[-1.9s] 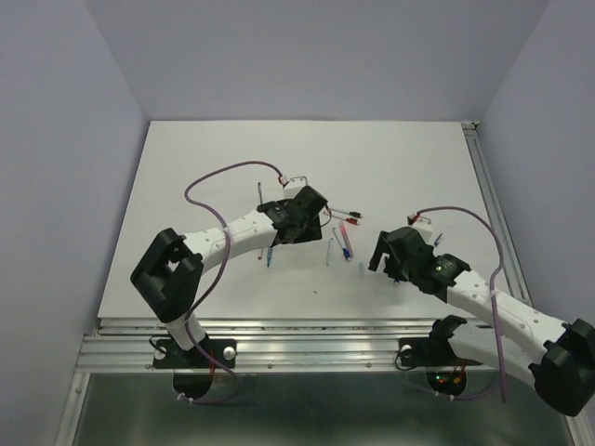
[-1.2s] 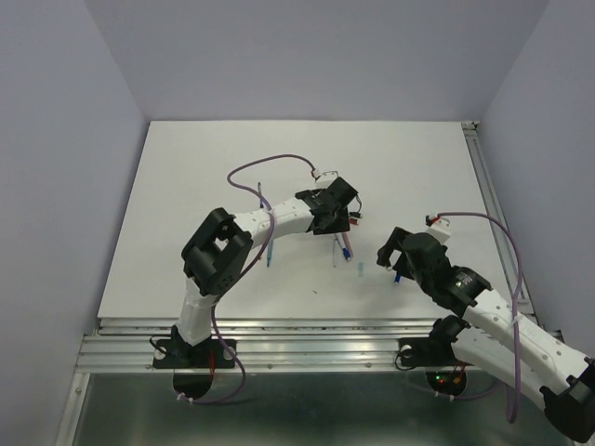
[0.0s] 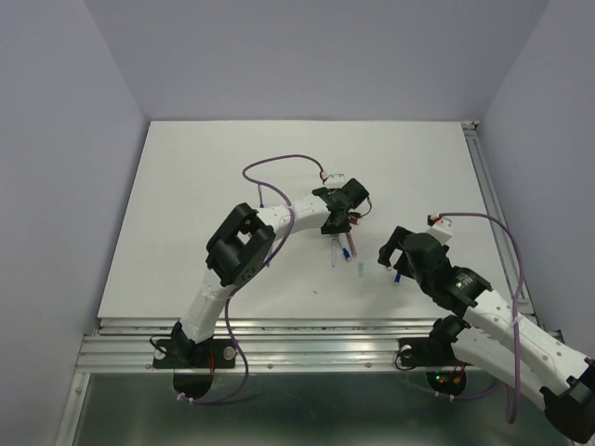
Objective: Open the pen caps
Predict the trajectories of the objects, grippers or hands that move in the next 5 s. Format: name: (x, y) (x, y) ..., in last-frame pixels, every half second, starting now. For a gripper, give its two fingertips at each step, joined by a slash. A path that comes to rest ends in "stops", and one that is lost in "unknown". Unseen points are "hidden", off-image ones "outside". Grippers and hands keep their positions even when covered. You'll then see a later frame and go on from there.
white marker with blue tip: (341, 244) (341, 244) (338, 244) (335, 239) (332, 240) (332, 239) (334, 237) (324, 213) (301, 205) (291, 245) (289, 253)
blue marker cap: (347, 255) (346, 256) (341, 256) (337, 251) (333, 253) (334, 252) (336, 248) (329, 267) (336, 284) hidden hidden
robot's left gripper: (331, 231)/(339, 231) (334, 234)/(339, 233) (337, 233)/(340, 233) (334, 229)/(336, 229) (331, 221)/(333, 220) (332, 223)/(335, 222) (333, 222)/(336, 221) (313, 188)/(316, 187) (295, 198)/(297, 197) (291, 237)/(293, 236) (285, 248)/(287, 248)
robot's right gripper: (382, 248)/(411, 260) (384, 247)/(413, 259) (385, 246)/(414, 258) (375, 248)/(403, 257) (333, 253)/(354, 257) (325, 253)/(342, 257) (328, 253)/(331, 254) (317, 288)/(319, 288) (340, 279)/(344, 280) (384, 270)/(388, 272) (385, 272)/(389, 273)

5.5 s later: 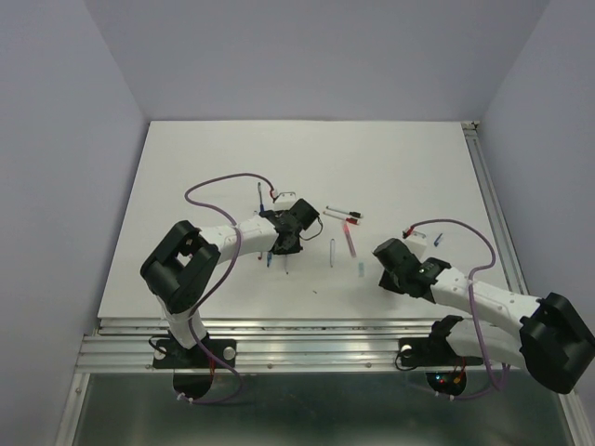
pink highlighter: (349, 240) (349, 240) (349, 240) (349, 240) (349, 240) (348, 240) (343, 240) (337, 230) (325, 240) (325, 237) (323, 242)
robot's left gripper: (283, 248)/(290, 248) (285, 245)/(305, 244) (315, 228)/(338, 227) (338, 228)/(357, 228) (339, 232)/(353, 233) (340, 230)/(348, 230) (342, 230)/(344, 230) (335, 215)/(338, 215) (321, 225)/(324, 225) (322, 225)/(325, 224) (319, 229)/(322, 228)
robot's right gripper: (383, 280)/(389, 282) (379, 275)/(394, 281) (372, 262)/(400, 272) (375, 257)/(403, 268) (376, 256)/(404, 267) (377, 256)/(405, 267) (378, 255)/(406, 267) (346, 269)/(370, 271) (320, 263)/(340, 262) (319, 252)/(325, 253) (316, 263)/(317, 264)

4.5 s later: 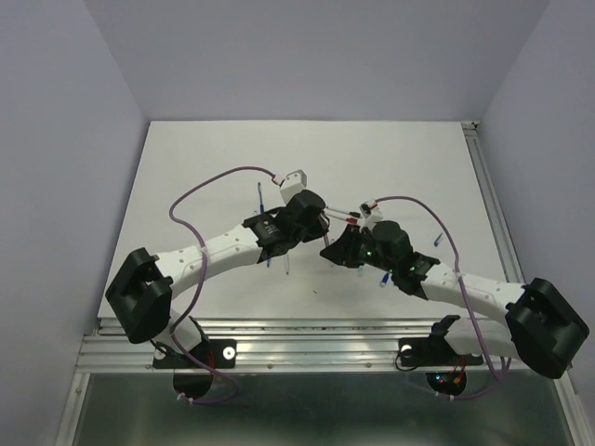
white marker with blue tip: (286, 260) (286, 260) (286, 260) (286, 260) (286, 260) (286, 260) (275, 262) stops
pink highlighter: (325, 237) (324, 242) (303, 286) (291, 297) (294, 259) (288, 256) (278, 260) stops
pink highlighter cap: hidden hidden hidden hidden (241, 214) (240, 216) hidden hidden hidden (378, 273) (381, 276)
robot's left gripper: (322, 225)/(325, 224) (319, 229)/(322, 228) (271, 186)/(273, 185) (248, 182)/(250, 181) (244, 218)/(246, 216) (242, 223)/(244, 221) (251, 226)/(253, 224) (302, 232)/(305, 231) (358, 250)/(360, 250) (373, 264)/(381, 266) (360, 256)/(387, 261)
robot's right gripper: (319, 252)/(325, 253) (316, 263)/(317, 264) (295, 330)/(297, 329) (294, 302)/(296, 301) (298, 266)/(301, 266) (287, 267)/(296, 267) (284, 257)/(311, 257) (350, 234)/(379, 246) (404, 230)/(428, 252) stops

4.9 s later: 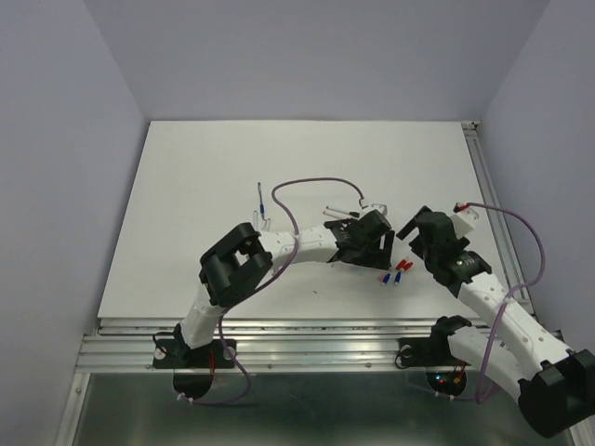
white marker with red tip: (341, 217) (341, 217) (341, 217) (341, 217) (341, 217) (340, 222) (338, 227) (337, 232) (338, 239) stops
red marker cap: hidden (352, 221) (352, 221) (352, 221) (352, 221) (350, 227) (348, 234) (345, 241) (341, 251) stops
robot's left gripper: (363, 261)/(388, 266) (327, 220)/(355, 215) (317, 209)/(339, 200) (316, 213)/(335, 206) (319, 215)/(333, 210) (324, 218)/(335, 214) (323, 218)/(331, 216) (328, 224)/(335, 223) (335, 227)/(337, 227) (336, 227)/(339, 227) (334, 215)/(336, 214)
robot's right gripper: (406, 228)/(432, 248) (387, 231)/(414, 244) (386, 230)/(414, 242) (388, 229)/(415, 242) (388, 229)/(416, 242) (389, 229)/(417, 241) (390, 228)/(417, 241) (390, 227)/(418, 241) (392, 226)/(419, 240) (391, 226)/(418, 239) (354, 247)/(373, 252)

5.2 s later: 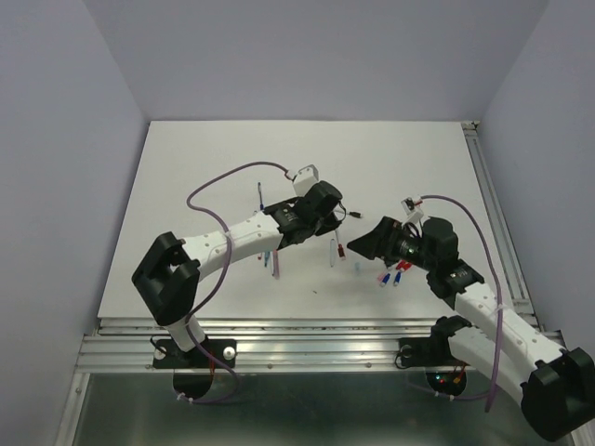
white marker with red tip: (337, 241) (339, 239) (340, 237) (337, 244) (324, 285) (324, 266) (315, 249) (314, 240) (273, 187) (281, 210) (290, 248)
red marker cap: (341, 253) (342, 251) (344, 249) (340, 256) (331, 296) (328, 279) (320, 261) (319, 260) (301, 315) (345, 273) hidden
robot's left gripper: (333, 221)/(336, 220) (335, 221)/(337, 220) (336, 220)/(339, 219) (336, 219)/(338, 218) (291, 162)/(291, 162) (287, 210)/(308, 200) (315, 237)/(328, 233) (319, 230)/(320, 230) (269, 176)/(270, 175) (284, 204)/(286, 204) (291, 241)/(293, 241)
robot's right gripper: (346, 245)/(361, 248) (333, 259)/(344, 261) (336, 255)/(337, 255) (332, 259)/(333, 259) (324, 317)/(324, 316) (322, 289)/(324, 289) (313, 266)/(315, 266) (310, 264)/(313, 263) (293, 325)/(295, 324) (341, 280)/(345, 280) (373, 269)/(377, 270)

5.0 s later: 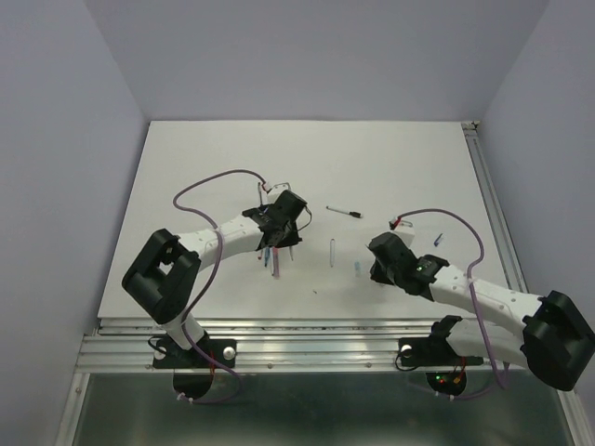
white marker with black cap: (344, 212) (344, 212) (344, 212) (344, 212) (343, 213) (340, 221) (337, 229) (337, 229) (337, 230) (340, 232) (343, 234)
robot's left gripper: (291, 240)/(293, 240) (288, 247)/(292, 246) (286, 247)/(295, 246) (279, 243)/(306, 240) (277, 231)/(306, 226) (269, 237)/(299, 232) stops
robot's right gripper: (372, 270)/(376, 270) (374, 271)/(378, 271) (371, 268)/(379, 270) (366, 261)/(385, 264) (354, 244)/(386, 244) (342, 213)/(368, 202) (346, 217)/(365, 202) (342, 211)/(363, 200) (331, 227)/(352, 217) (339, 233)/(347, 229) (346, 239)/(347, 238)

